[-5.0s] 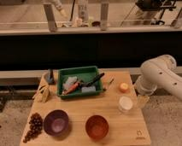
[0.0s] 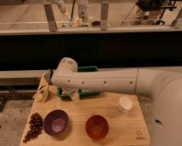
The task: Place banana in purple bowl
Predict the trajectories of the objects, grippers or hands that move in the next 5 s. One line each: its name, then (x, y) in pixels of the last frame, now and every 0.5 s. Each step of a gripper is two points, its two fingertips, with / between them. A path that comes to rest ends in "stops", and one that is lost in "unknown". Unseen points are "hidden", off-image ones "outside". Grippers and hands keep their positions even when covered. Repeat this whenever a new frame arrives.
robot's right gripper: (77, 100)/(66, 83) (74, 98)/(63, 82) (71, 97)/(60, 82) (69, 96)/(58, 81) (66, 95)/(55, 80) (60, 92)/(50, 77) (55, 91)/(45, 77) (52, 90)/(43, 79) (48, 88)/(45, 83) (48, 87)/(44, 83) (48, 86)/(45, 82)

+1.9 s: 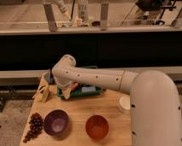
yellow peeled banana: (42, 93) (42, 93) (42, 93) (42, 93) (43, 93) (43, 93) (43, 93) (45, 93) (48, 93) (51, 93) (51, 93)
robot's right gripper: (67, 95)/(56, 80) (61, 92)/(51, 78) (56, 91)/(46, 77) (53, 91)/(43, 78) (49, 88)/(45, 83) (48, 88)/(44, 83) (47, 85)/(45, 83) (52, 88)/(43, 78) (52, 88)/(43, 77) (54, 87)/(45, 77) (55, 89)/(45, 77)

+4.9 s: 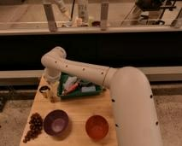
yellow peeled banana: (51, 93) (52, 93) (52, 94) (51, 94) (48, 94) (45, 100) (45, 115) (51, 120) (56, 120) (57, 123) (59, 125)
robot's right gripper: (55, 89)/(45, 77) (56, 91)/(45, 78) (55, 94)/(44, 81) (49, 93)/(44, 87) (47, 90)/(47, 89) (43, 96)/(43, 95) (46, 110)/(45, 108) (56, 120)/(48, 109) (64, 121)/(52, 104) (65, 121)/(53, 105) (62, 116)/(49, 100)

